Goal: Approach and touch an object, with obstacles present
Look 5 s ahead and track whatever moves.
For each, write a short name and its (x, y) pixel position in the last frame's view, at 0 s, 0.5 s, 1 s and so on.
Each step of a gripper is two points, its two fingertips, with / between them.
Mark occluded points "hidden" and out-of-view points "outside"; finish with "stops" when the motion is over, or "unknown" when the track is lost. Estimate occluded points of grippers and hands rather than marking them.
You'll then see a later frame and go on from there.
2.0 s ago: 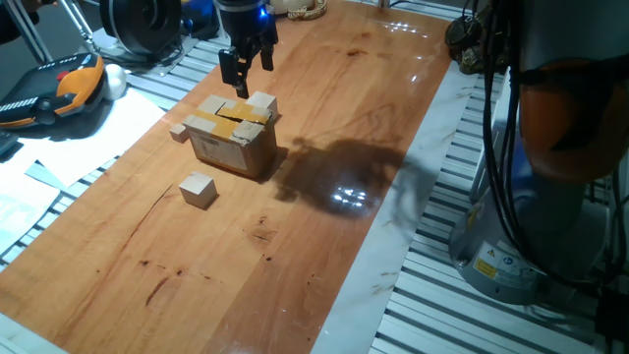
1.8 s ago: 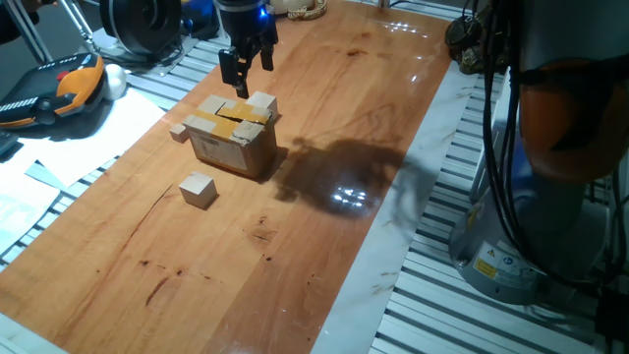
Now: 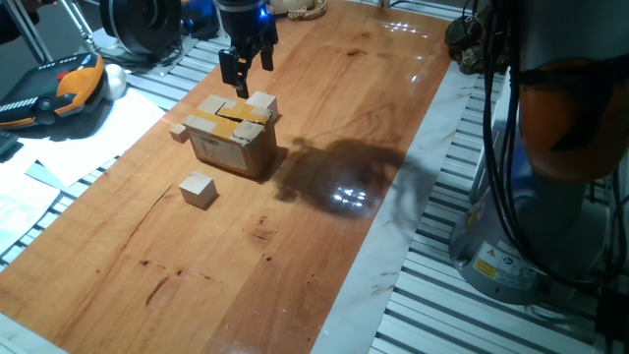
gripper: (243, 95)/(267, 69) (243, 95)/(267, 69) (243, 95)/(267, 69) (246, 92)/(263, 74) (251, 89)/(259, 81) (257, 84)/(257, 84) (263, 83)/(263, 83) (270, 83)/(270, 83) (278, 87)/(278, 87) (284, 89)/(284, 89) (287, 91)/(287, 91)

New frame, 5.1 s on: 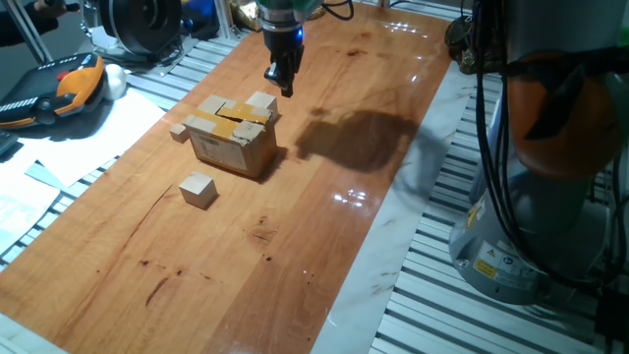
gripper: (287, 94)/(287, 94) (288, 93)/(288, 93) (282, 97)/(282, 97) (280, 96)/(280, 96) (281, 97)/(281, 97) (281, 97)/(281, 97) (281, 96)/(281, 96) (282, 97)/(282, 97) (281, 101)/(281, 101) (280, 104)/(280, 104) (278, 107)/(278, 107)

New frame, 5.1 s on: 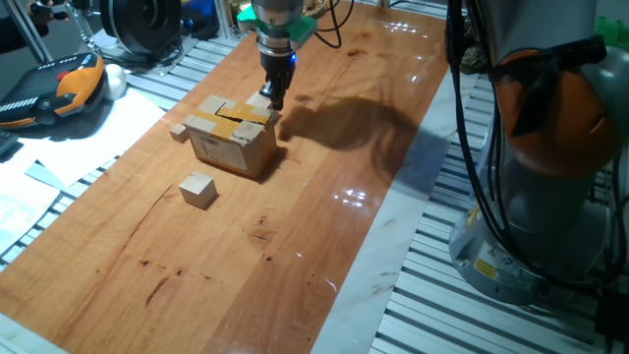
gripper: (278, 107)/(278, 107) (277, 107)/(277, 107) (274, 97)/(274, 97) (276, 103)/(276, 103) (276, 108)/(276, 108) (271, 106)/(271, 106) (273, 106)/(273, 106) (276, 102)/(276, 102) (275, 92)/(275, 92) (272, 80)/(272, 80) (272, 76)/(272, 76)

